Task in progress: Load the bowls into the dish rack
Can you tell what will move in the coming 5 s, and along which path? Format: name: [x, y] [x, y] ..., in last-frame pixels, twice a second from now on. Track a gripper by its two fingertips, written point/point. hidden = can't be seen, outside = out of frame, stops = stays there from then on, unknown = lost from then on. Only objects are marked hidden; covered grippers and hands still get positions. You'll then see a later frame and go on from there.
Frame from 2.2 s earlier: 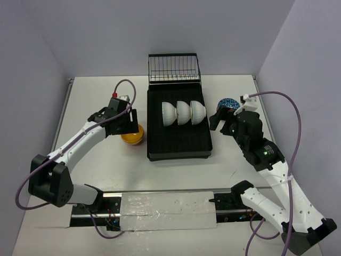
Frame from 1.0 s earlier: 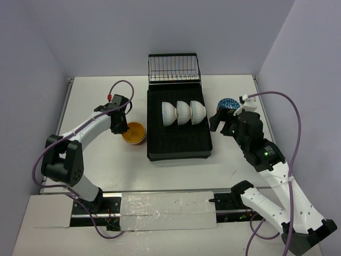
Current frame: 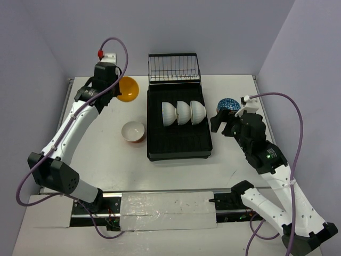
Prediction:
yellow bowl: [127, 89] [140, 57] [152, 51] [157, 57] [159, 65] [162, 71] stops
robot's left gripper: [114, 88]/[114, 88] [126, 50]/[126, 50] [146, 46]/[146, 46] [152, 55]/[152, 55] [155, 65]/[155, 65] [157, 75]/[158, 75] [153, 76]/[157, 80] [140, 66]/[158, 73] [123, 104]/[142, 101] [115, 139]/[128, 134] [119, 138]/[122, 137]
robot's right gripper: [212, 118]/[231, 120] [215, 118]/[235, 119] [217, 119]/[237, 120] [219, 121]/[239, 122] [220, 123]/[240, 123] [220, 124]/[241, 124] [220, 125]/[240, 125] [218, 125]/[238, 124] [213, 126]/[231, 124] [206, 128]/[223, 127] [203, 130]/[220, 129]

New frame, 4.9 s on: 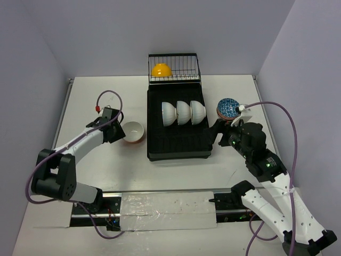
orange bowl with white inside: [133, 132] [131, 132] [143, 116] [149, 115] [152, 114] [153, 114] [173, 86] [181, 56] [186, 57] [188, 65] [189, 68]
robot's left gripper: [118, 139]/[123, 136] [120, 134]/[120, 134] [129, 116]/[129, 116] [138, 115]/[138, 115] [138, 114]/[138, 114] [138, 114]/[140, 113] [119, 116]/[136, 110] [107, 133]/[122, 125] [107, 137]/[122, 130] stops
robot's right gripper: [204, 130]/[220, 129] [200, 130]/[215, 128] [175, 118]/[188, 115] [162, 118]/[170, 117] [163, 113]/[168, 113] [165, 112]/[165, 112] [186, 85]/[187, 85] [190, 52]/[191, 52] [192, 54]/[192, 54] [193, 64]/[193, 64] [192, 67]/[193, 67]

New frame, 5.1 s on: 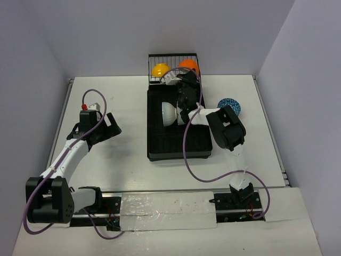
robot's right gripper: [192, 68]/[193, 67] [189, 71]/[192, 69] [185, 67]/[195, 61] [203, 65]/[225, 62] [240, 92]/[254, 102] [240, 108]/[247, 115] [240, 110]/[243, 113] [240, 109]/[243, 111] [240, 109]/[242, 111] [241, 108]/[241, 108] [246, 99]/[246, 99]

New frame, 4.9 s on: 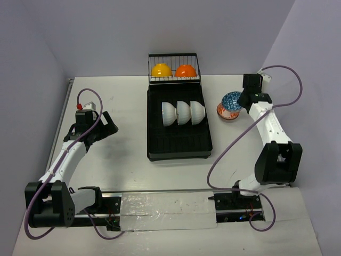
patterned bowl with blue inside: [233, 101] [210, 114] [186, 126] [165, 137] [167, 139] [168, 140] [166, 138] [174, 125] [179, 125] [181, 127] [181, 126]
robot's left gripper: [102, 136]/[117, 128] [101, 136]/[117, 128] [100, 135]/[115, 127] [98, 136]/[113, 127] [98, 136]/[113, 128] [98, 136]/[113, 128] [99, 134]/[114, 125] [109, 113]/[126, 112] [145, 115]/[155, 134] [173, 125]/[176, 145] [181, 132]/[181, 143]
robot's right gripper: [246, 101]/[246, 101] [221, 91]/[221, 91] [185, 115]/[185, 115] [170, 125]/[170, 125] [169, 128]/[169, 128] [172, 128]/[172, 128] [171, 127]/[171, 127] [186, 113]/[186, 113] [191, 123]/[191, 123] [195, 119]/[195, 119] [195, 119]/[195, 119]

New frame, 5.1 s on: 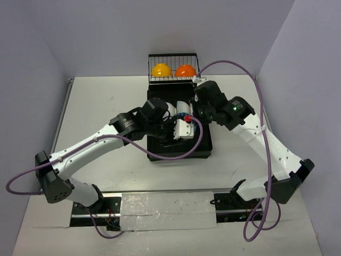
patterned bowl with blue inside: [181, 126] [181, 126] [181, 126] [178, 130] [167, 123] [167, 127] [166, 133] [166, 136] stops
robot's left gripper: [182, 132]/[181, 143] [183, 135]/[183, 141] [185, 139]/[185, 140] [179, 145]/[179, 145] [171, 130]/[171, 130] [169, 130]/[170, 130] [167, 133]/[167, 133] [168, 136]/[168, 136] [169, 137]/[169, 137] [165, 137]/[165, 137] [157, 134]/[164, 133]
robot's right gripper: [195, 119]/[195, 119] [196, 118]/[196, 118] [197, 117]/[197, 117] [192, 118]/[207, 115] [203, 114]/[223, 111] [207, 115]/[226, 112] [208, 117]/[228, 114] [210, 118]/[229, 115] [209, 119]/[229, 115] [209, 119]/[229, 115] [207, 116]/[227, 114]

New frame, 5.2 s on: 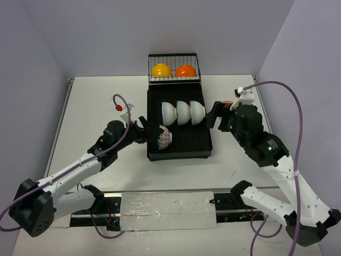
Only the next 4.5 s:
orange floral bowl: [228, 110] [228, 110] [228, 110] [228, 110] [228, 110] [229, 107] [228, 104] [215, 106] [191, 130] [185, 139]
robot's left gripper: [153, 132]/[163, 130] [125, 123]/[143, 122] [120, 127]/[138, 129] [119, 129]/[137, 132] [119, 130]/[137, 134] [119, 132]/[138, 135] [123, 130]/[141, 136] [144, 120]/[157, 136] [170, 134]/[172, 157] [178, 149]/[173, 167]
robot's right gripper: [208, 114]/[228, 115] [228, 109]/[242, 117] [237, 107]/[244, 113] [237, 108]/[241, 111] [237, 110]/[240, 112] [240, 109]/[240, 109] [245, 105]/[245, 105] [224, 103]/[224, 103] [201, 128]/[201, 128] [195, 132]/[195, 132]

